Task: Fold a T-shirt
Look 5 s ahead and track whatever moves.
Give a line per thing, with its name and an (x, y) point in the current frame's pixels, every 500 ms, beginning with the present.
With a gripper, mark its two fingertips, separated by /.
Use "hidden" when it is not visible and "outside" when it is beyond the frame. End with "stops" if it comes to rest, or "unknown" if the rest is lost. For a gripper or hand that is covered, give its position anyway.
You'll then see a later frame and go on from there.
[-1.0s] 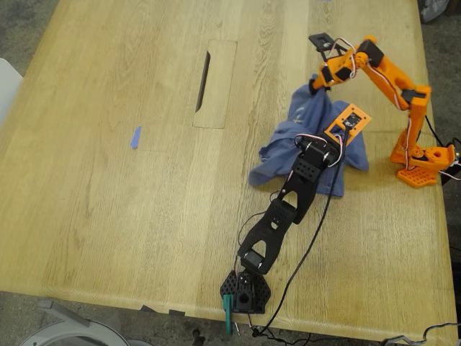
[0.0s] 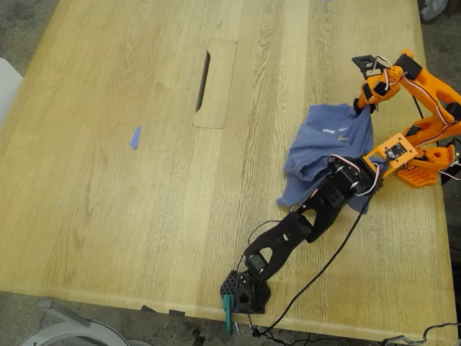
blue printed shirt: (328, 159) (331, 161) (331, 164) (331, 164) (332, 165) (334, 167) stops
left gripper: (350, 177)/(353, 180) (358, 184)/(360, 187) (359, 190)/(362, 193) (352, 187)/(360, 195) (333, 174)/(362, 198) (340, 180)/(370, 202) (330, 166)/(357, 187) (319, 154)/(345, 171) (315, 148)/(339, 157) (303, 151)/(324, 159) (295, 148)/(314, 158)
right gripper: (356, 110)/(359, 113) (362, 120)/(365, 123) (363, 127)/(368, 129) (360, 129)/(369, 132) (350, 127)/(375, 130) (352, 121)/(371, 124) (355, 119)/(367, 122) (350, 123)/(366, 127) (346, 133)/(357, 139) (341, 146)/(349, 152) (359, 141)/(365, 146)

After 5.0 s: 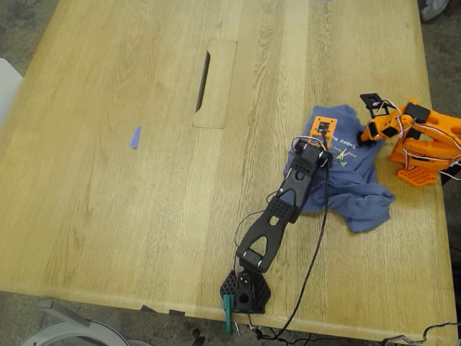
left gripper: (295, 148)/(314, 158) (287, 143)/(305, 154) (266, 136)/(285, 143) (305, 147)/(325, 158) (303, 153)/(322, 164) (303, 164)/(319, 175) (298, 184)/(310, 193) (284, 198)/(295, 205) (257, 200)/(269, 205) (230, 219)/(239, 219) (213, 249)/(217, 244)
right gripper: (359, 141)/(365, 146) (366, 136)/(372, 141) (362, 117)/(370, 121) (345, 134)/(352, 139) (341, 148)/(347, 152) (345, 144)/(352, 148) (351, 137)/(358, 141) (356, 130)/(363, 135) (371, 115)/(379, 120) (399, 107)/(406, 111) (425, 109)/(431, 112)

